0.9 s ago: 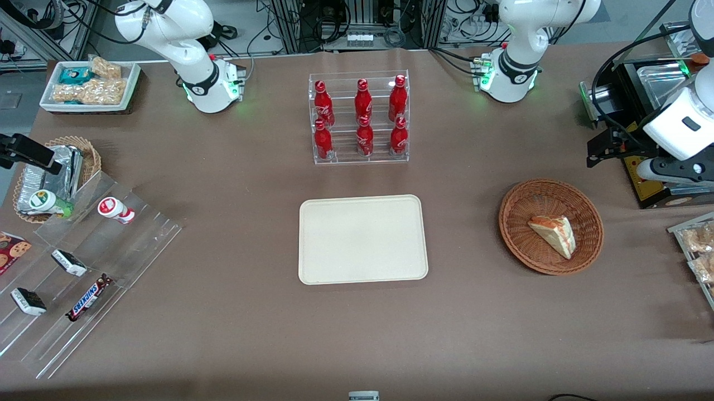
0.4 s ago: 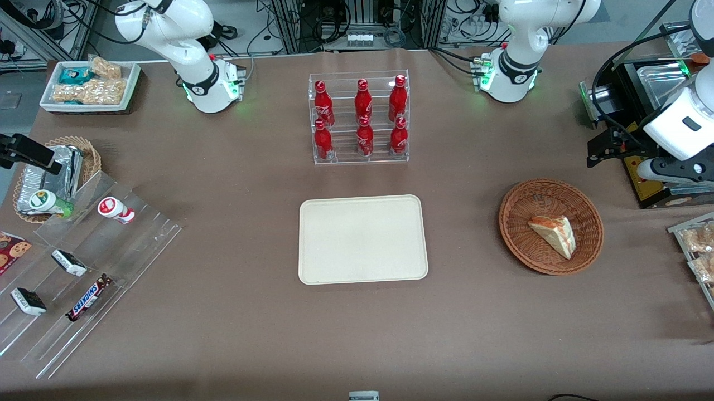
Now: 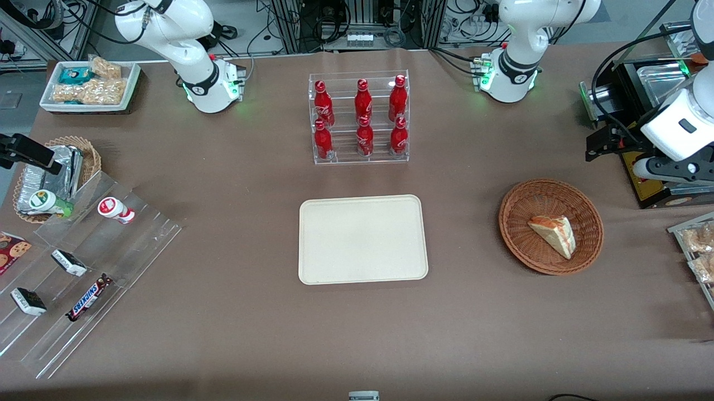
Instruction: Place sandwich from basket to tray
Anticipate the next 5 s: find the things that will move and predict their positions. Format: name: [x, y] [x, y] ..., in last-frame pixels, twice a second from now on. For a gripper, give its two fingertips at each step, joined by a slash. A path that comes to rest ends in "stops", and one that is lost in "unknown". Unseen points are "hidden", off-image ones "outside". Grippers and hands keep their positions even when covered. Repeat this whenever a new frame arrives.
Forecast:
triangular sandwich: [554, 234] [554, 234] [554, 234] [554, 234] [553, 235] [550, 240] [482, 242] [400, 244] [367, 244] [363, 243] [361, 242]
gripper: [589, 157]/[635, 162] [591, 175]/[632, 176] [563, 204]/[598, 199] [557, 225]/[579, 206] [551, 236]/[565, 215] [554, 238]/[558, 231] [485, 234]/[489, 231] [397, 232]/[401, 229] [361, 232]/[366, 231] [357, 229]/[367, 227] [346, 222]/[379, 218]

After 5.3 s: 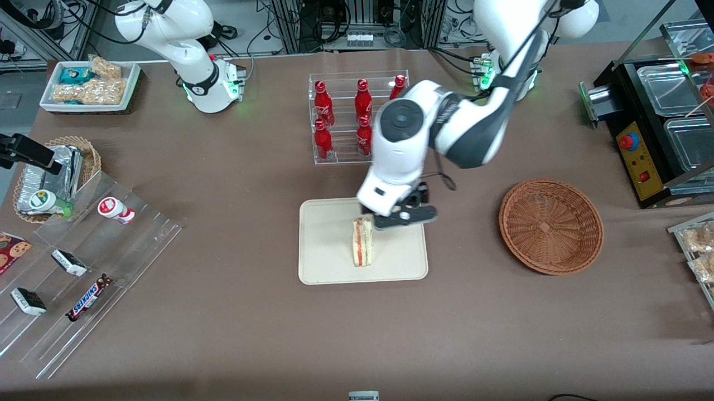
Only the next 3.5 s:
gripper: [377, 217]/[413, 210] [453, 233]/[490, 224] [495, 214]/[534, 204] [536, 208]/[574, 197] [576, 192]/[617, 187] [600, 171]/[646, 173] [599, 167]/[645, 170] [592, 158]/[638, 162]

